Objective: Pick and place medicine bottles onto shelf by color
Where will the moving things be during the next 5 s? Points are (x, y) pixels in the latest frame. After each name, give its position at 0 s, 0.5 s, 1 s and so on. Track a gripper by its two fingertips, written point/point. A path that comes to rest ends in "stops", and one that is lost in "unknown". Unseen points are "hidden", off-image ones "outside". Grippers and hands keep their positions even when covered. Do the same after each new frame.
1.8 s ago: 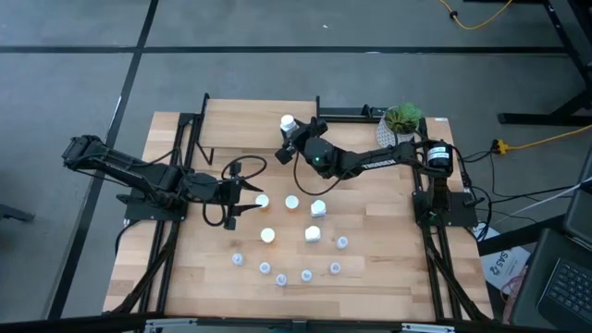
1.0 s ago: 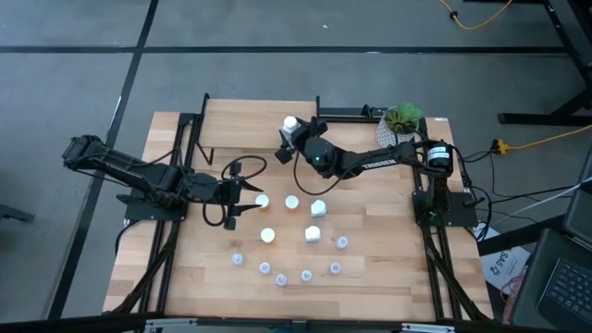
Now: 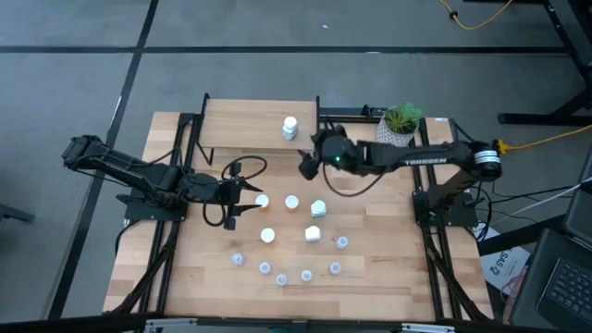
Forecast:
white medicine bottle with blue label: (290, 129) (290, 129) (289, 128) (288, 125) (286, 122) (284, 119) (285, 119) (285, 119) (284, 116) stops
robot's left gripper: (263, 192)/(262, 205) (263, 192)/(262, 205) (263, 192)/(262, 205) (263, 192)/(262, 205) (263, 192)/(262, 205) (263, 192)/(262, 205) (269, 144)/(274, 155) (290, 132)/(293, 140) (278, 118)/(282, 124) (269, 116)/(273, 122) (267, 106)/(270, 109)
robot's right gripper: (299, 151)/(311, 138) (306, 134)/(313, 124) (300, 147)/(304, 139) (289, 143)/(293, 136) (286, 133)/(290, 125) (285, 135)/(289, 128) (306, 120)/(310, 111) (336, 102)/(341, 94) (342, 96)/(347, 88) stops

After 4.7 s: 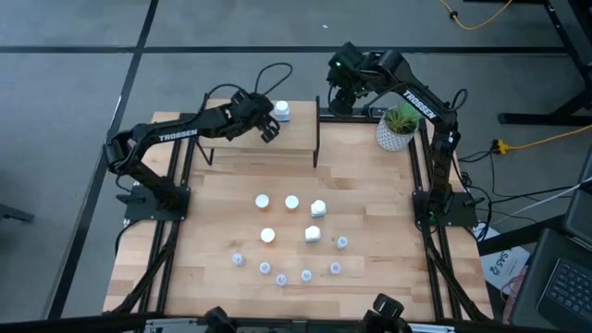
white medicine bottle with blue label: (281, 112) (284, 113) (286, 113) (289, 113) stops
robot's left gripper: (264, 107)/(268, 112) (273, 106)/(276, 110) (275, 106)/(278, 109) (279, 114)/(281, 117) (277, 106)/(280, 109) (246, 124)/(249, 128) (230, 153)/(231, 158) stops
robot's right gripper: (341, 96)/(346, 88) (341, 96)/(346, 88) (341, 96)/(346, 88) (341, 96)/(346, 88) (342, 97)/(347, 89) (330, 147)/(330, 140) (334, 195)/(334, 187) (322, 196)/(321, 187) (319, 199)/(317, 183) (317, 206)/(316, 188) (322, 212)/(320, 195)

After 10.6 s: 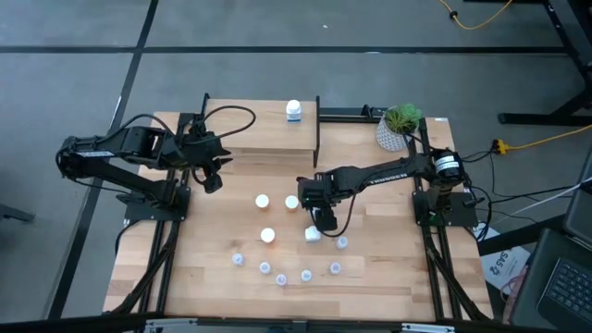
white medicine bottle with blue label: (314, 206) (307, 190) (302, 168) (297, 142) (294, 122) (296, 127) (297, 126) (298, 126) (297, 127) (296, 126) (294, 124)
robot's right gripper: (318, 213)/(317, 201) (314, 203)/(313, 192) (301, 156)/(302, 145) (297, 127)/(299, 116) (303, 133)/(304, 122) (300, 134)/(300, 123) (300, 131)/(301, 118) (298, 128)/(299, 113) (310, 137)/(312, 126) (309, 133)/(310, 128) (303, 127)/(305, 122)

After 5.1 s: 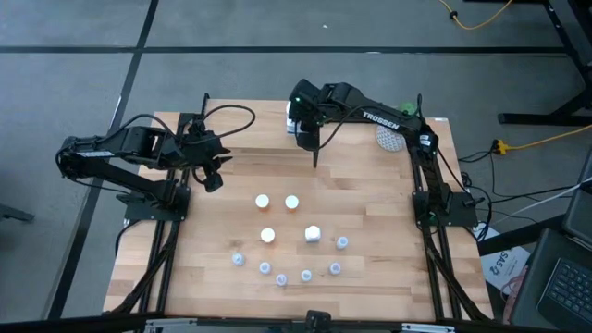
robot's left gripper: (231, 152)/(233, 157) (231, 152)/(233, 157) (231, 153)/(232, 157) (230, 154)/(231, 158) (228, 159)/(230, 164) (225, 160)/(226, 165) stops
robot's right gripper: (303, 127)/(305, 122) (313, 134)/(314, 129) (314, 180)/(314, 175) (315, 208)/(314, 201) (307, 215)/(310, 198) (318, 241)/(318, 222) (316, 220)/(316, 201) (322, 211)/(325, 192) (345, 190)/(348, 172) (311, 217)/(313, 200) (312, 231)/(312, 214)

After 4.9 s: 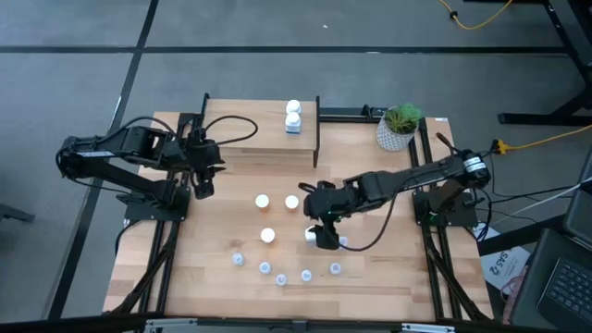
white medicine bottle with blue label: (313, 234) (313, 234) (313, 234) (313, 234) (313, 234) (313, 234) (313, 234) (313, 234) (309, 221) (297, 177) (290, 145)
robot's right gripper: (309, 231)/(310, 214) (307, 229)/(309, 212) (306, 231)/(308, 210) (308, 237)/(307, 216) (309, 241)/(307, 221) (313, 246)/(312, 226) (313, 243)/(313, 224) (313, 239)/(313, 228) (309, 229)/(310, 218) (295, 177)/(296, 165) (293, 144)/(294, 133)

